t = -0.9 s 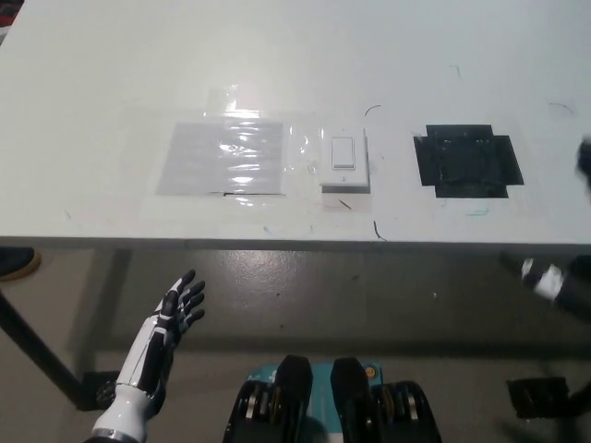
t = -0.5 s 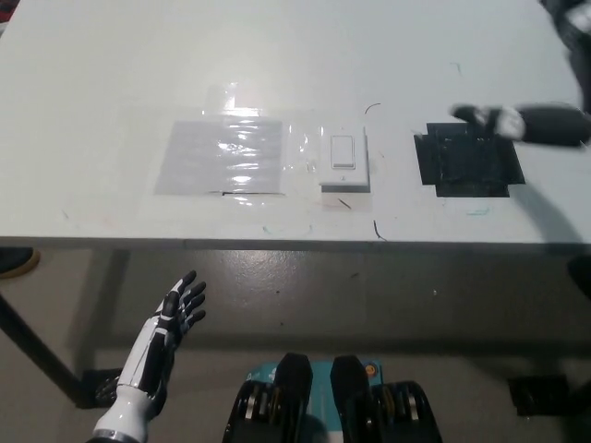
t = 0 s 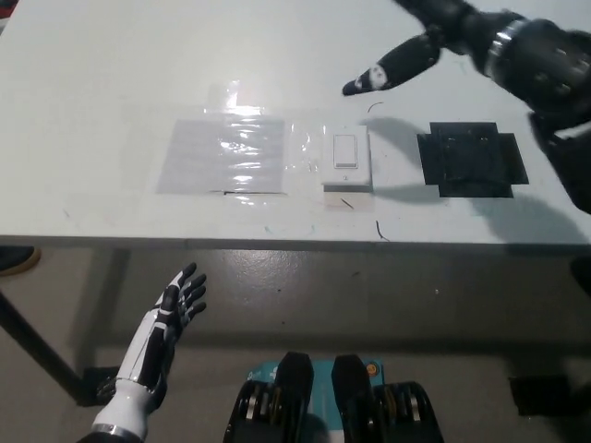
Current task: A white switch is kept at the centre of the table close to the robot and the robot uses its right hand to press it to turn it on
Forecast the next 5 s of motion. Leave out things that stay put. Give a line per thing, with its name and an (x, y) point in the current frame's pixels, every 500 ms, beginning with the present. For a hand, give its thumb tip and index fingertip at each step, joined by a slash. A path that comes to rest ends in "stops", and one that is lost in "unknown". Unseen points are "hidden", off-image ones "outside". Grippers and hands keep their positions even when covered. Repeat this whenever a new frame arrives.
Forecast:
left robot hand: (173, 287)/(194, 265) (171, 281)/(193, 258) (171, 281)/(193, 258) (171, 281)/(193, 258) (170, 279)/(192, 256) (171, 276)/(193, 253) (172, 274)/(194, 252) (172, 272)/(194, 250) (173, 265)/(195, 243) (173, 265)/(195, 243) (175, 275)/(198, 253)
right robot hand: (344, 91)/(337, 0) (359, 163)/(321, 73) (371, 190)/(328, 109) (379, 218)/(332, 142) (379, 236)/(330, 161) (376, 236)/(327, 163) (379, 125)/(337, 33) (454, 98)/(457, 0) (488, 310)/(513, 150) (434, 353)/(477, 246) (424, 361)/(466, 271)

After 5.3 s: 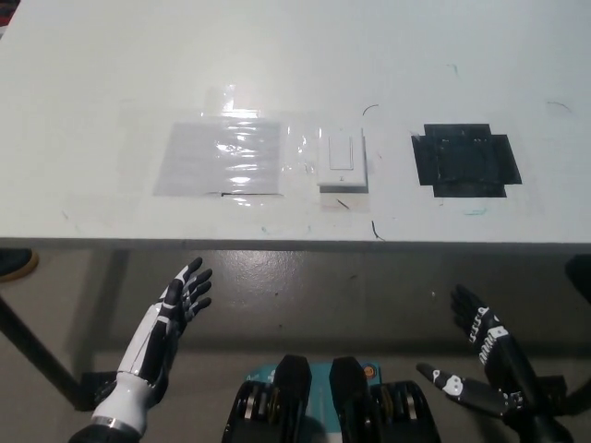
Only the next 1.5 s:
right robot hand: (417, 366)/(459, 286) (414, 366)/(451, 288) (413, 367)/(446, 290) (411, 368)/(439, 292)

